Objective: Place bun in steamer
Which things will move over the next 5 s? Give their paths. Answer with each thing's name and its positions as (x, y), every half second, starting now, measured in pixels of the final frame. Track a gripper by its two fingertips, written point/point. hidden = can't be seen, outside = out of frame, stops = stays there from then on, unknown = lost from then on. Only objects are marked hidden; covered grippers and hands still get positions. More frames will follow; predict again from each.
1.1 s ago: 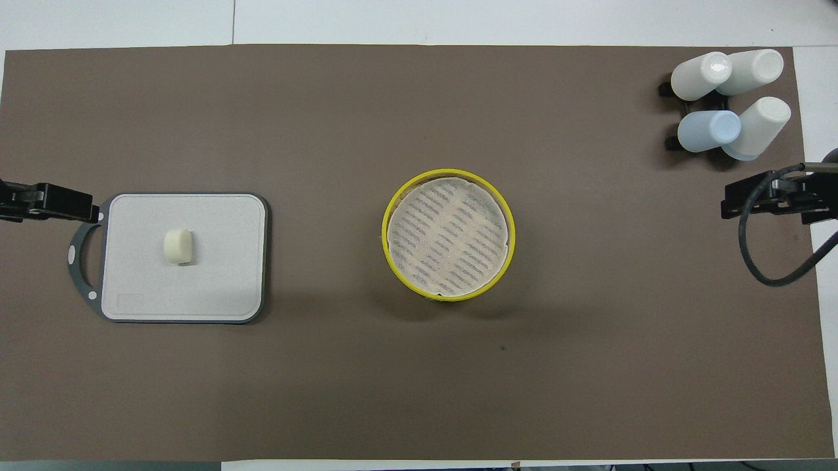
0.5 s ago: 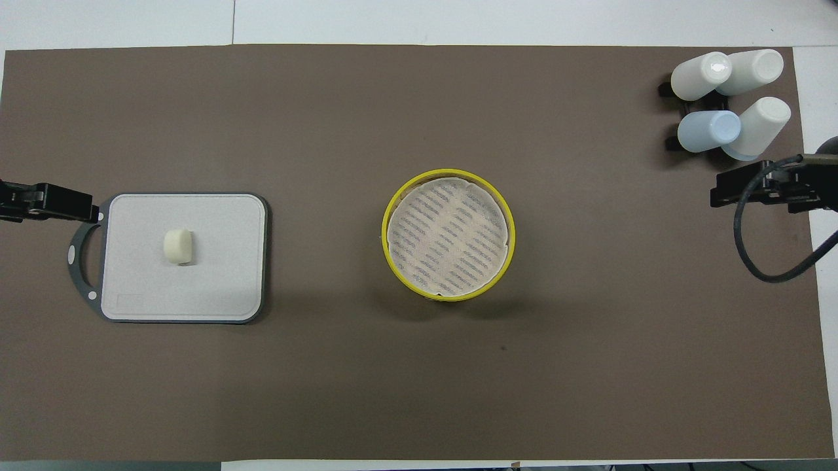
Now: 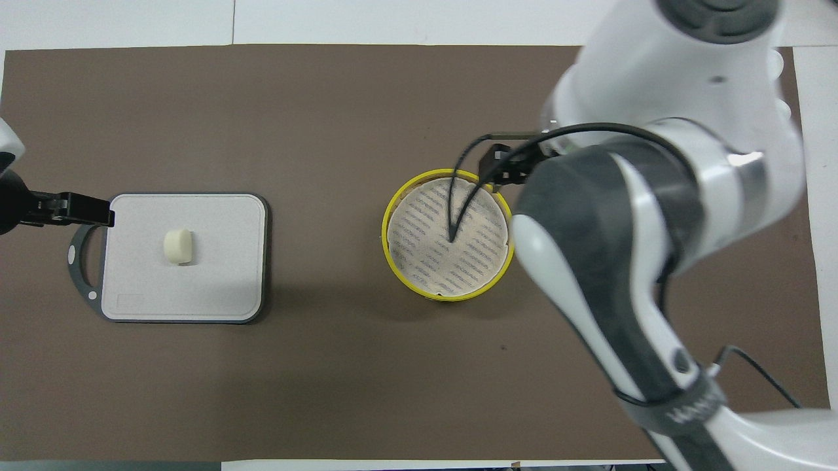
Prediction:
small white bun: (178, 246) (178, 246) (178, 246) (179, 246) (176, 244) (153, 226) (164, 200) (236, 191) hidden hidden (431, 228)
yellow-rimmed woven steamer lid: (449, 234) (449, 234) (449, 234) (449, 234) (449, 234) (479, 221) (604, 172) (672, 152) (683, 150) (657, 154) (572, 182)
robot's left gripper: (108, 220)/(44, 221) (173, 245)/(123, 247) (197, 237)/(151, 241) (203, 243)/(166, 246) (190, 244)/(173, 245) (147, 210)/(126, 212) (200, 187)/(178, 192) (415, 211)/(396, 217) (443, 228)/(425, 233) (441, 213)/(394, 229) (210, 177)/(151, 197)
robot's right gripper: (564, 188)/(498, 186) (417, 210)/(365, 210) (419, 217)/(367, 214) (413, 225)/(374, 223) (388, 227)/(382, 227) (413, 214)/(408, 214) (564, 170)/(559, 171) (605, 173)/(600, 175) (605, 174)/(600, 175) (604, 174)/(599, 176) (459, 199)/(454, 199)

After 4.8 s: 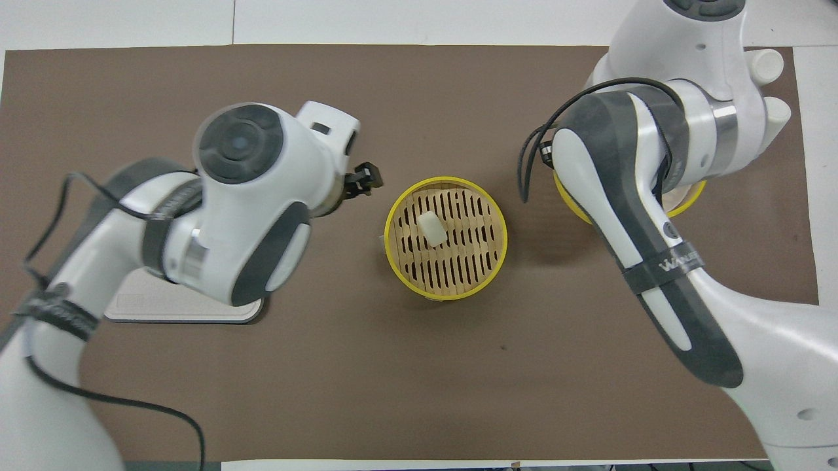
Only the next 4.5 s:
yellow-rimmed woven steamer lid: (630, 158) (485, 218) (451, 227) (449, 233) stops
robot's left gripper: (321, 181)/(268, 204) (119, 200)/(54, 209) (103, 221)/(34, 226) (91, 226)/(21, 231) (83, 227)/(13, 234) stops
robot's right gripper: (545, 171)/(541, 172) (390, 237)/(385, 238) (391, 224)/(387, 224) (386, 233)/(382, 233) (396, 238)/(380, 238) (527, 177)/(469, 168) (687, 189)/(620, 184) (760, 211)/(689, 206) (765, 209)/(695, 205) (774, 198)/(703, 197)

